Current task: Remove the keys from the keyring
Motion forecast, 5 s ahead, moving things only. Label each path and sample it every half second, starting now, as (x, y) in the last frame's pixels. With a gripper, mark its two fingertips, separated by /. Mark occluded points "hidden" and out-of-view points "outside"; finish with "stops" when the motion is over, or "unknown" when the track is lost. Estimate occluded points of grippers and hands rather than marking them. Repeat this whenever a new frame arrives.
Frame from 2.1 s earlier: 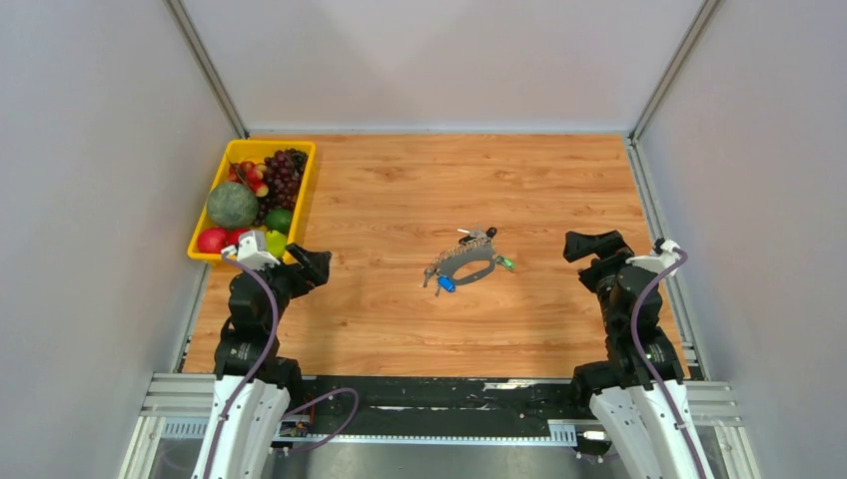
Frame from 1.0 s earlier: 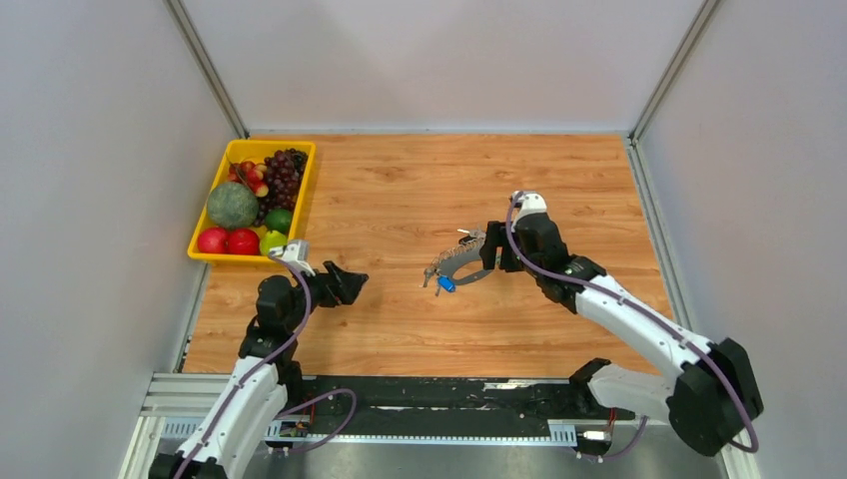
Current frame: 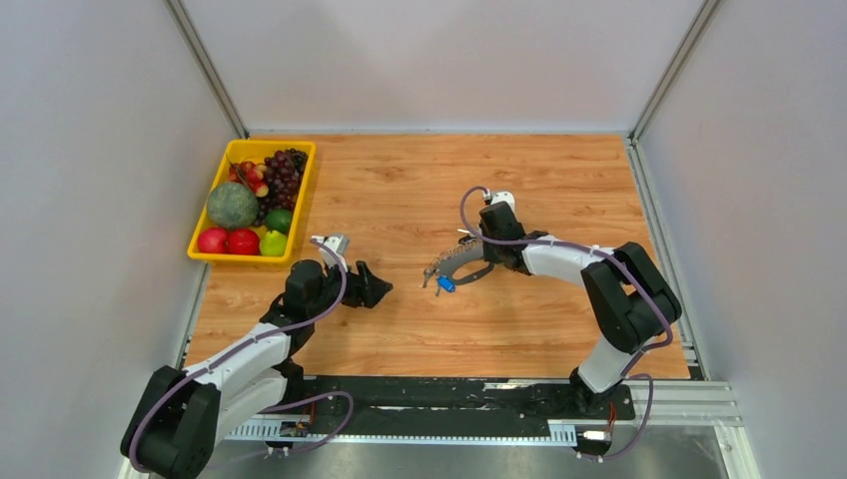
robot's left gripper: (369, 280)/(391, 284) (391, 260)/(406, 263) (409, 263)/(422, 268) (422, 260)/(432, 265) (422, 256)/(433, 263) (428, 259)/(428, 259) (422, 265)/(422, 265) (424, 267)/(424, 267) (429, 260)/(429, 260) stops
robot's right gripper: (490, 250)/(497, 249) (483, 242)/(510, 239) (478, 231)/(505, 229) (484, 241)/(511, 239) (484, 245)/(511, 243) (482, 249)/(509, 247) (478, 255)/(503, 253) (468, 266)/(495, 259) (443, 297)/(472, 277) (446, 290)/(472, 272) (450, 271)/(450, 271)

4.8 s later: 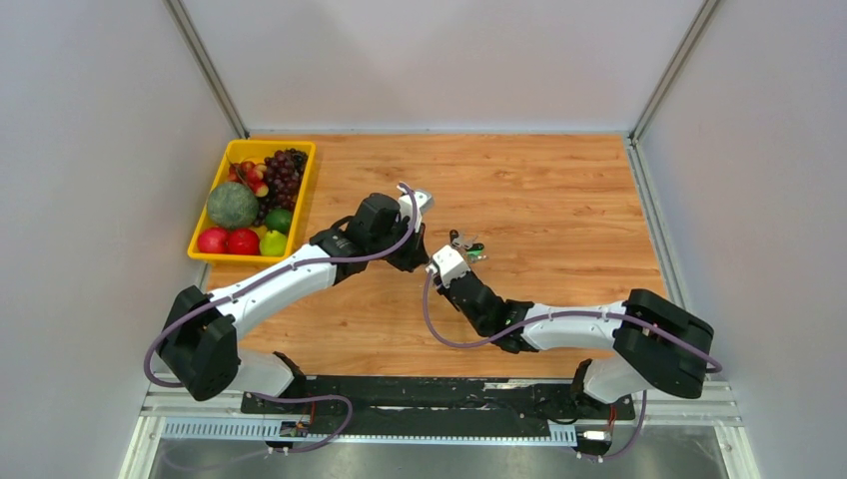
metal keyring with tagged keys: (451, 262) (446, 262) (444, 258) (438, 250) (438, 230) (469, 211) (453, 200) (450, 203) (448, 206) (446, 209) (450, 227)
robot's left gripper: (428, 260)/(428, 260) (415, 247)/(427, 254) (408, 247)/(421, 256) (402, 241)/(421, 253) (402, 236)/(422, 249) (388, 233)/(410, 246) (386, 231)/(409, 244) (411, 228)/(428, 243) (414, 216)/(432, 233) (419, 202)/(435, 215) (432, 219)/(432, 219)
robot's right gripper: (450, 278)/(457, 273) (451, 269)/(451, 269) (458, 271)/(458, 271) (451, 258)/(451, 258) (452, 235)/(452, 235) (444, 201)/(444, 201) (435, 191)/(435, 191) (434, 197)/(434, 197) (431, 202)/(431, 202) (431, 205)/(431, 205) (439, 221)/(439, 221)

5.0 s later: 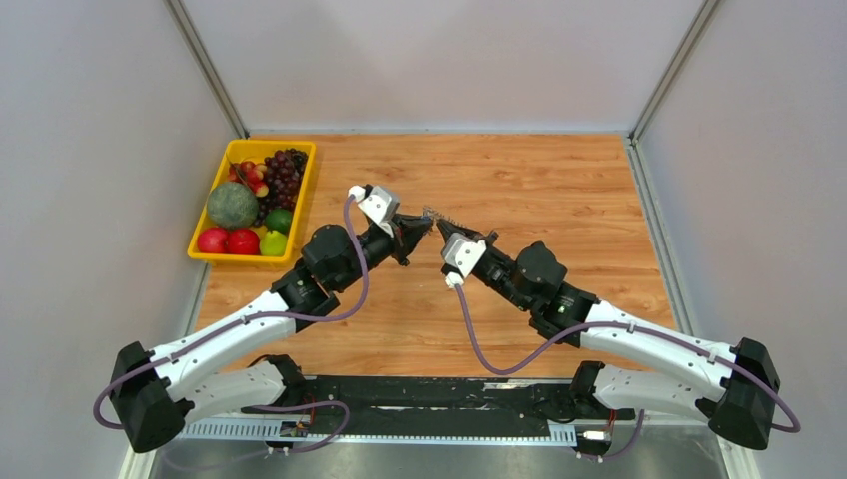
metal keyring with tagged keys: (450, 228) (442, 266) (437, 288) (415, 279) (419, 280) (416, 284) (420, 294) (419, 295) (425, 295) (435, 296) (443, 296)
robot's left gripper: (432, 220)/(432, 220) (440, 250)/(440, 250) (446, 268)/(446, 268) (427, 252)/(427, 252) (418, 262)/(418, 262) (420, 264)/(420, 264) (424, 270)/(424, 270) (424, 271)/(424, 271) (426, 274)/(426, 274) (426, 268)/(426, 268) (434, 276)/(434, 276)
robot's right gripper: (439, 222)/(439, 222) (449, 252)/(455, 245) (459, 263)/(468, 251) (453, 267)/(462, 253) (442, 269)/(447, 259) (431, 272)/(434, 262) (426, 271)/(429, 262) (426, 270)/(428, 263) (426, 268)/(427, 266) (438, 267)/(438, 267) (445, 270)/(445, 270)

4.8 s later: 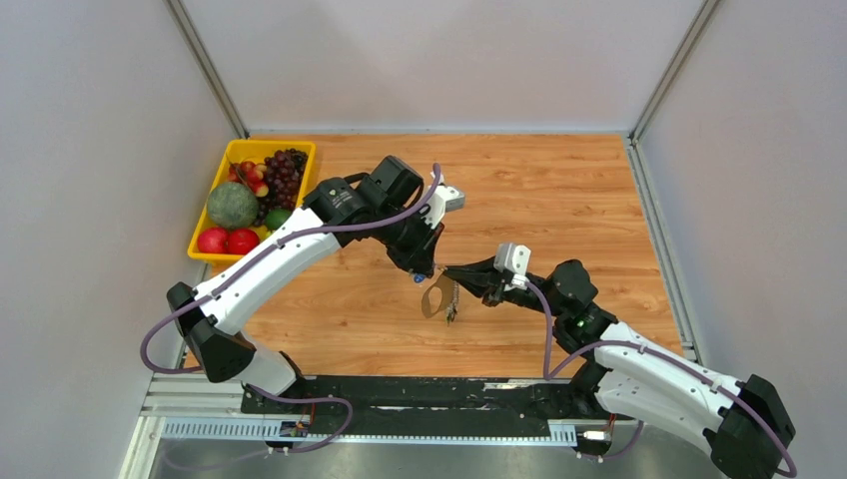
metal keyring with tagged keys: (441, 296) (445, 295) (436, 292) (429, 292) (428, 292) (431, 292) (434, 296) (434, 298) (419, 293) (427, 294) (429, 296)
robot's right gripper: (443, 270)/(443, 270) (447, 269)/(447, 269) (442, 264)/(442, 264) (425, 276)/(434, 255) (448, 285)/(453, 270) (440, 285)/(444, 270) (441, 279)/(444, 267) (437, 277)/(437, 276) (424, 271)/(424, 271) (429, 278)/(435, 260) (454, 288)/(456, 271)

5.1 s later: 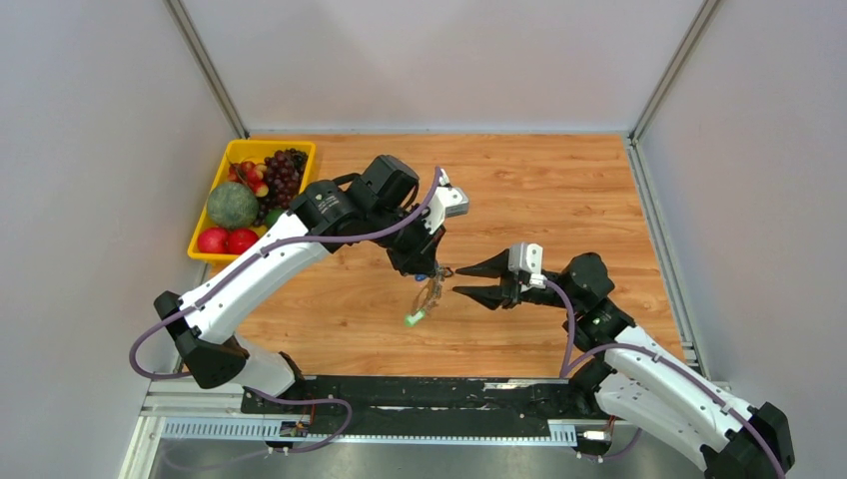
metal keyring with tagged keys: (426, 295) (435, 294) (442, 299) (438, 297) (426, 292) (428, 303) (428, 294) (443, 298) (441, 304) (431, 302) (431, 302)
robot's right gripper: (453, 286)/(455, 271) (447, 283)/(449, 268) (443, 283)/(444, 271) (442, 276)/(442, 275) (431, 270)/(431, 270) (441, 286)/(442, 266) (453, 289)/(454, 274) (446, 287)/(446, 275) (444, 282)/(444, 279) (444, 280)/(444, 280) (438, 278)/(438, 278)

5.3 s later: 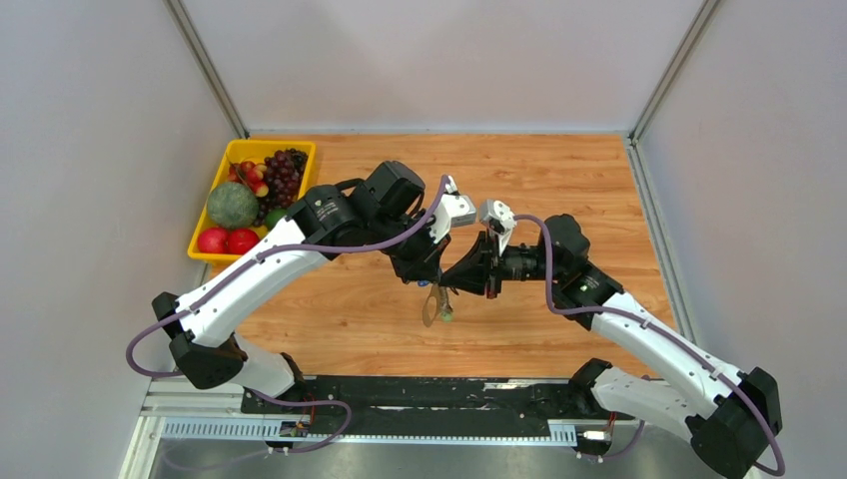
robot's left gripper: (439, 280)/(439, 280) (441, 282)/(441, 282) (449, 284)/(449, 284) (452, 287)/(452, 287) (453, 288)/(453, 288) (455, 289)/(455, 289) (455, 289)/(455, 289) (448, 287)/(448, 287) (437, 284)/(437, 284) (435, 286)/(435, 286) (430, 294)/(430, 294)
robot's right gripper: (438, 281)/(438, 281) (440, 278)/(440, 278) (466, 298)/(467, 271) (465, 294)/(466, 280) (457, 298)/(457, 286) (452, 298)/(452, 289) (452, 290)/(452, 290) (446, 288)/(446, 288) (441, 283)/(441, 283) (438, 283)/(438, 282) (465, 290)/(470, 263)

